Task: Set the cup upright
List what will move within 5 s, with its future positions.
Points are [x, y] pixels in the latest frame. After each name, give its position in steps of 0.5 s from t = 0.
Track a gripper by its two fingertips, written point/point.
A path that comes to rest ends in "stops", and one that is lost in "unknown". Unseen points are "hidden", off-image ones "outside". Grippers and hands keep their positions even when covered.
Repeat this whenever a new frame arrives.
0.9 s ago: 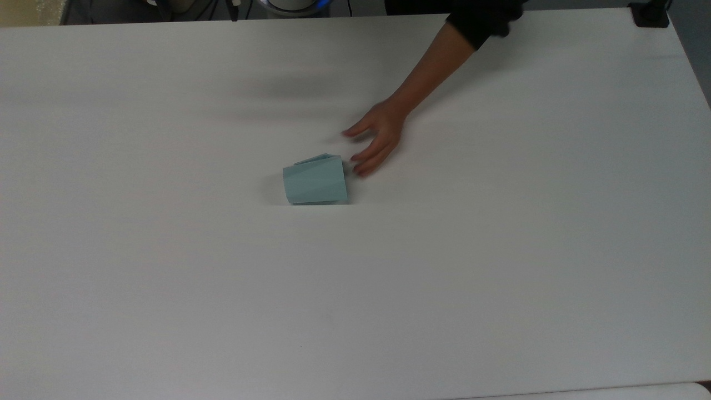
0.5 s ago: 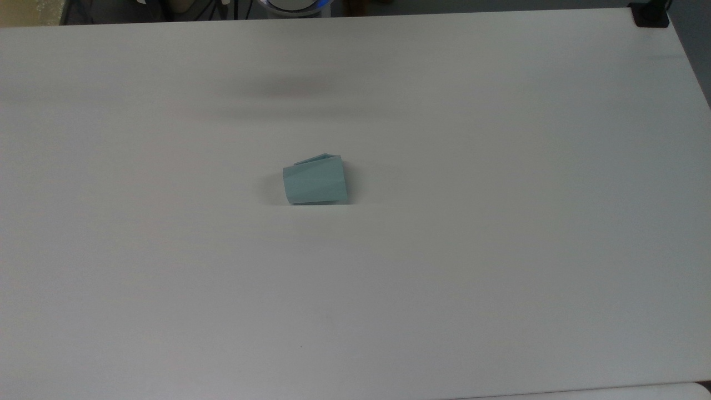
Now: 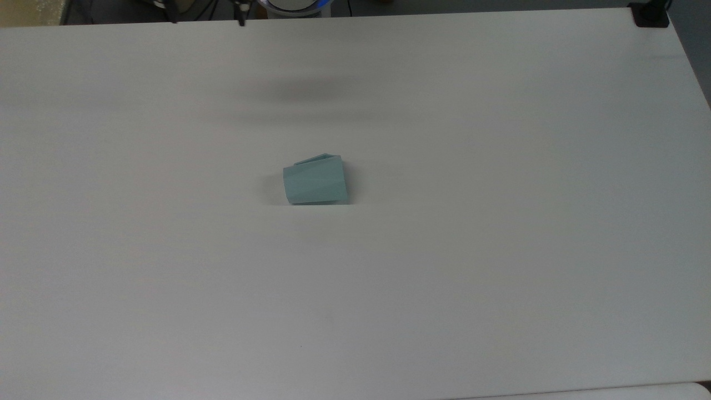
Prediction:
teal hexagonal cup: [317, 181] [317, 181] [317, 181] [317, 181] [317, 181] [317, 181] [317, 181] [318, 180] [321, 182] [323, 161] [316, 143]
black robot gripper: [174, 21]/[242, 24] [260, 56]/[327, 73] [343, 85]/[390, 112] [361, 118]/[391, 145] [330, 135]/[355, 161] [317, 149]/[339, 173] [310, 160]/[330, 180] [304, 169]/[314, 178] [306, 173]/[312, 179] [300, 154]/[307, 158] [289, 142]/[296, 145]

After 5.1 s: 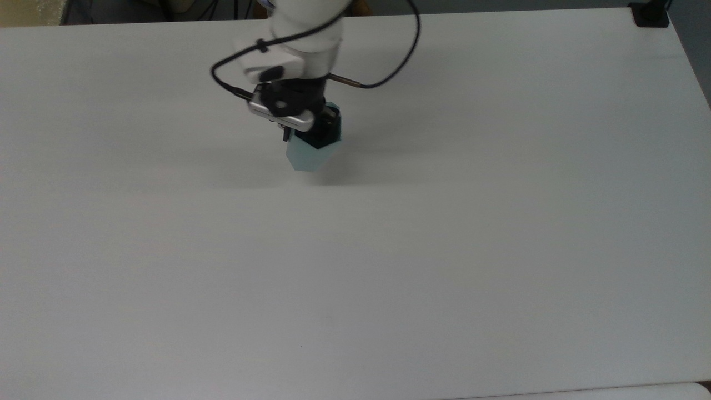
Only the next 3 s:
teal hexagonal cup: [313, 139] [278, 123] [270, 130] stops
black robot gripper: [286, 140]/[293, 142] [253, 124]/[260, 126] [245, 127]/[252, 131] [242, 133]/[253, 138] [228, 120]/[274, 135] [208, 100]/[261, 114] [176, 53]/[239, 62]

